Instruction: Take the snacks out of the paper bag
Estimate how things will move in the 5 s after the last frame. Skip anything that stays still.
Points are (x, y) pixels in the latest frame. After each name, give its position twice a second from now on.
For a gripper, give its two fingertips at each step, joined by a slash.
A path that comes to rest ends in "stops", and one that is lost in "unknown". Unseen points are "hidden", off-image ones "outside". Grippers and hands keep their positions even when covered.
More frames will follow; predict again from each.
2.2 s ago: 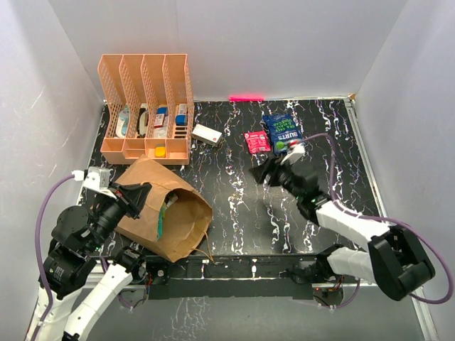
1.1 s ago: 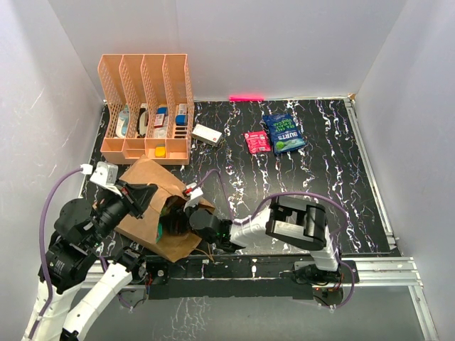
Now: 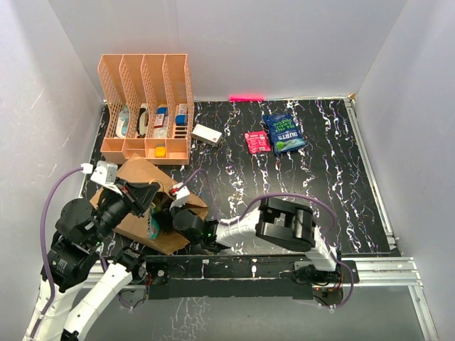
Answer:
teal candy packet: (150, 220) (167, 219) (171, 219) (171, 220) (171, 220) (170, 220) (169, 217) (168, 213) (194, 212) (236, 193) (283, 153)
robot's left gripper: (157, 183)/(159, 184) (152, 185)/(154, 185) (154, 183)/(156, 183) (156, 181)/(158, 181) (155, 181)/(157, 182) (156, 182)/(158, 182) (155, 182)/(157, 183) (153, 182)/(155, 183) (151, 179)/(153, 180) (147, 176)/(149, 176) (152, 178)/(154, 178)
robot's right gripper: (154, 214)/(155, 213) (174, 210)/(175, 209) (174, 214)/(186, 209) (175, 231)/(190, 219) (171, 227)/(177, 203) (166, 233)/(169, 208) (165, 221)/(166, 216) (170, 214)/(171, 210) (190, 226)/(191, 222) (240, 194)/(243, 191) (291, 142)/(295, 143)

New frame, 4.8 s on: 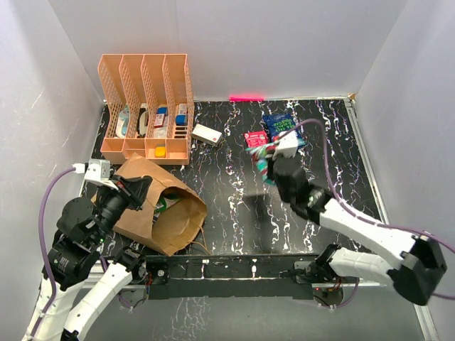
teal candy packet: (266, 161) (316, 138) (317, 137) stops
yellow-green candy packet: (159, 203) (161, 203) (161, 203) (160, 203) (160, 203) (160, 203) hidden hidden hidden (164, 206) (174, 201)
robot's left gripper: (148, 176)/(151, 177) (159, 176)/(161, 176) (161, 177)/(162, 177) (162, 177)/(164, 178) (154, 178)/(156, 179) (152, 180)/(154, 180) (153, 182)/(155, 182) (155, 182)/(157, 182) (154, 181)/(155, 182) (151, 180)/(153, 180) (152, 177)/(154, 178)
robot's right gripper: (269, 158)/(273, 157) (318, 132)/(321, 133) (312, 128)/(328, 132) (292, 128)/(311, 131) (212, 228)/(222, 211) (177, 238)/(180, 215) (169, 222)/(170, 202) (156, 210)/(156, 193) (158, 199)/(158, 197) (166, 210)/(167, 207) (180, 207)/(181, 204)

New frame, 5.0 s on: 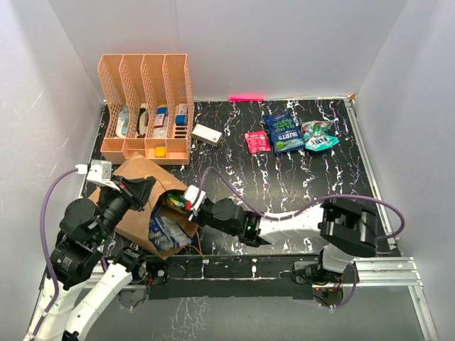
yellow-green candy packet: (175, 201) (183, 200) (211, 188) (265, 164) (324, 168) (332, 175) (333, 179) stops
robot's right gripper: (181, 207)/(182, 205) (178, 209)/(180, 207) (217, 201)/(218, 199) (264, 162)/(266, 161) (334, 159)/(335, 160) (340, 178)/(341, 180) (345, 172)/(352, 194) (348, 173)/(358, 195) (299, 152)/(316, 164) (204, 215)/(223, 200) (183, 255)/(186, 226)

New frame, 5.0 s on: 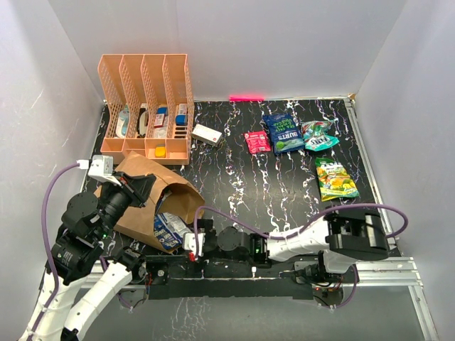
blue Kettle chips packet: (171, 230) (171, 230) (171, 230) (175, 230) (200, 225) (242, 182) (273, 146) (285, 158) (294, 173) (300, 180) (303, 182)
robot's right gripper: (183, 255)/(186, 226) (181, 247)/(181, 230) (171, 241)/(171, 231) (175, 228)/(175, 226) (207, 214)/(208, 213) (263, 165)/(265, 165) (284, 140)/(285, 140) (293, 160)/(294, 161) (312, 184)/(312, 185) (308, 187)/(311, 194) (314, 182)/(325, 202)

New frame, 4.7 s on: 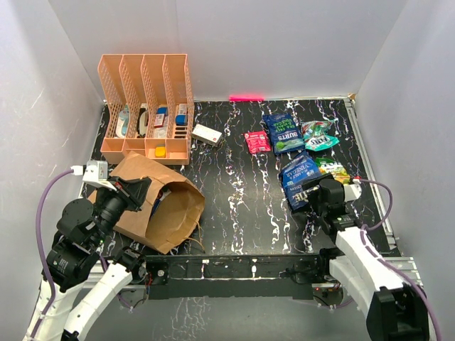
brown paper bag: (151, 203) (151, 203) (151, 204) (150, 204) (146, 207) stops
blue and red Burts chips packet: (150, 200) (150, 200) (150, 200) (150, 201) (145, 207) (145, 207) hidden hidden hidden hidden (156, 217)
robot's left gripper: (147, 178)/(149, 178) (149, 178)/(151, 178) (151, 178)/(153, 179) (150, 181)/(152, 181) (148, 188)/(149, 188) (148, 188)/(149, 188) (148, 188)/(150, 188) stops
robot's right gripper: (305, 181)/(314, 198) (316, 173)/(330, 191) (269, 175)/(286, 179) (195, 228)/(213, 212) (173, 242)/(188, 219) (172, 246)/(175, 217) (164, 230)/(158, 210) (155, 222)/(148, 207) (147, 215)/(144, 208) (149, 213)/(149, 212) (172, 222)/(172, 220)

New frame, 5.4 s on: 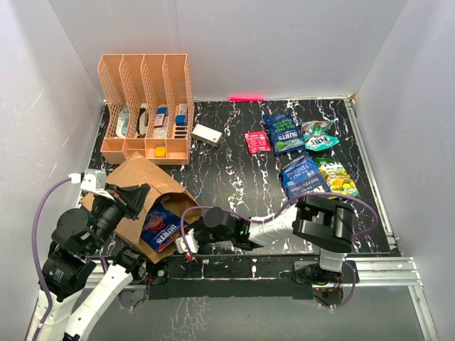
blue Kettle chips packet: (304, 182) (304, 182) (304, 182) (304, 182) (304, 182) (304, 181) (309, 180) (315, 179) (319, 181) stops
blue and red Burts chips packet: (160, 227) (160, 227) (177, 228) (209, 197) (256, 153) (289, 155) (299, 169) (294, 176) (290, 175) stops
robot's right gripper: (180, 235)/(179, 232) (171, 236)/(168, 227) (178, 223)/(178, 221) (227, 188)/(228, 187) (268, 154)/(269, 153) (294, 144)/(295, 145) (311, 184)/(312, 185) (313, 178)/(323, 191) (314, 164)/(331, 177) (289, 160)/(307, 167) (214, 194)/(232, 187)

